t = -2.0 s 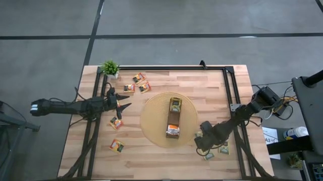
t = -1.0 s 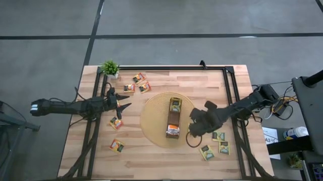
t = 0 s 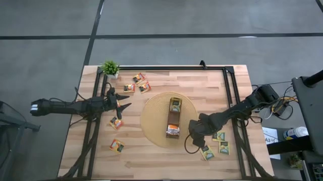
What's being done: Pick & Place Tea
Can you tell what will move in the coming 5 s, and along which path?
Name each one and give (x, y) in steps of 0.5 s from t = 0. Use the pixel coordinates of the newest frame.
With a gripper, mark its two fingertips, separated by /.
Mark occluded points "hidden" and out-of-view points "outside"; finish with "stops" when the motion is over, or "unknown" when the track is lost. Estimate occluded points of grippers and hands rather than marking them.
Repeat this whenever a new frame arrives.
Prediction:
robot's right gripper: (195, 136)/(197, 130) (195, 134)/(196, 131) (190, 128)/(191, 127) (181, 109)/(181, 109) (174, 106)/(174, 106) (176, 107)/(176, 106) (176, 108)/(177, 106) (171, 108)/(174, 103) (172, 107)/(175, 103) (177, 107)/(180, 103) (175, 107)/(178, 102)

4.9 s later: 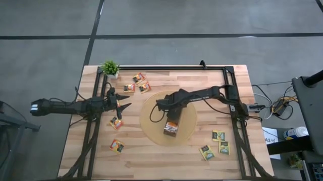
robot's right gripper: (177, 107)/(179, 103) (174, 106)/(177, 101) (175, 110)/(178, 105) (176, 120)/(179, 116) (180, 133)/(184, 129) (186, 147)/(190, 143) (192, 156)/(195, 150) (189, 158)/(192, 154) (201, 159)/(205, 156) (205, 157)/(209, 155) (213, 158)/(216, 156)

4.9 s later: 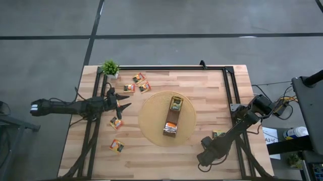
green tea packet: hidden hidden (193, 138) (179, 118) (175, 107) (175, 104) stops
robot's right gripper: (210, 157)/(214, 155) (215, 155)/(215, 155) (193, 139)/(193, 139) (178, 119)/(178, 119) (176, 108)/(176, 108) (176, 103)/(176, 103) (177, 103)/(177, 103) (177, 102)/(177, 102) (173, 103)/(177, 101) (176, 106)/(178, 102) (182, 103)/(183, 101)

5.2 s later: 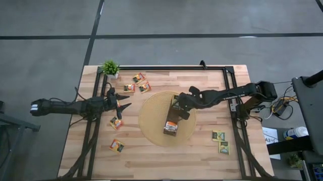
robot's right gripper: (181, 103)/(182, 101) (182, 102)/(183, 100) (181, 104)/(182, 102) (175, 104)/(176, 103) (177, 106)/(177, 106) (176, 105)/(176, 105) (190, 119)/(190, 119) (206, 132)/(206, 132) (209, 139)/(211, 136) (216, 141)/(220, 134) (214, 138)/(217, 135)

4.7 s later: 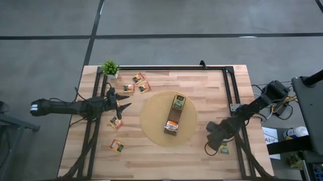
green tea packet: hidden hidden (190, 116) (180, 107) (178, 103) (179, 101) stops
robot's right gripper: (214, 142)/(218, 136) (211, 134)/(212, 133) (189, 118)/(189, 118) (178, 106)/(178, 106) (177, 101)/(177, 101) (175, 101)/(175, 101) (176, 100)/(176, 100) (178, 98)/(178, 98) (179, 98)/(181, 98) (177, 98)/(183, 98) (184, 101)/(190, 98)

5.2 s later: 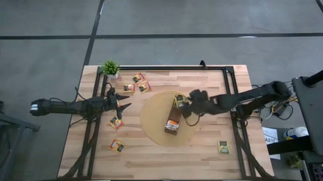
robot's right gripper: (183, 101)/(188, 98) (182, 104)/(186, 100) (183, 105)/(186, 101) (185, 104)/(188, 102) (186, 103)/(188, 102) (185, 103)/(187, 102) (185, 103)/(187, 102) (183, 103)/(185, 102) (183, 103)/(183, 103) (184, 103)/(184, 103) (180, 103)/(180, 103)

